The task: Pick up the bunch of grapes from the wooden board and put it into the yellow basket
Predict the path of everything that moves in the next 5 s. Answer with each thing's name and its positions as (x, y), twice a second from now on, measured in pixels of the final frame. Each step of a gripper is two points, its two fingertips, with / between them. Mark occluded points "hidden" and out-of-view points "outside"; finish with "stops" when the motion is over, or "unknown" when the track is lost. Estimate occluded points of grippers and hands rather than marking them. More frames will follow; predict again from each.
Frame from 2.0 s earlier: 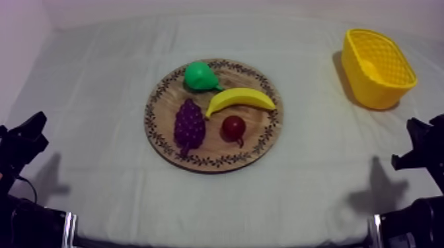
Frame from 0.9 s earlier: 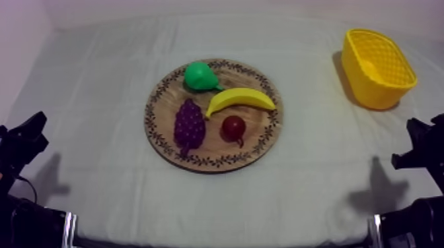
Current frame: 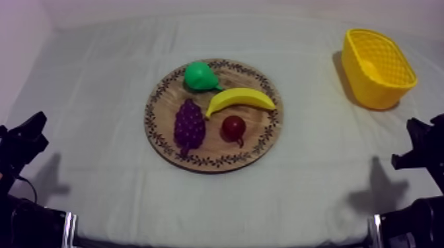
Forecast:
robot's right gripper: (414, 125)/(415, 125) (414, 109)/(415, 109) (404, 36)/(405, 35) outside outside (193, 1)/(193, 0) (189, 47)/(191, 47) (166, 70)/(225, 54) (166, 98)/(220, 78) (166, 118)/(213, 100) (173, 125)/(216, 108)

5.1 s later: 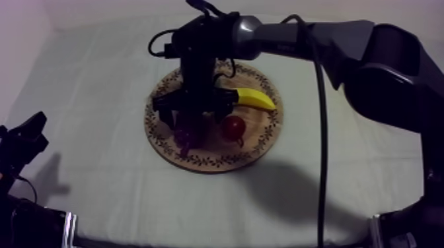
purple bunch of grapes: (189, 127) (193, 128) (209, 96) (284, 36) (361, 9) (399, 23) (388, 48) (379, 66) (377, 71) stops
robot's right gripper: (173, 126)/(217, 109) (179, 125)/(206, 113) (195, 90)/(224, 78) (269, 18)/(297, 12) outside (394, 14)/(415, 14) (376, 39)/(396, 39) (364, 56)/(389, 56) (369, 42)/(402, 44) (414, 26)/(441, 30) outside

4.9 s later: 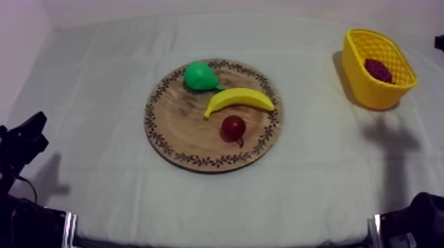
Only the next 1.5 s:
robot's right gripper: (442, 39)/outside (438, 75)/outside (416, 117)/(422, 116) (411, 126)/(412, 126)

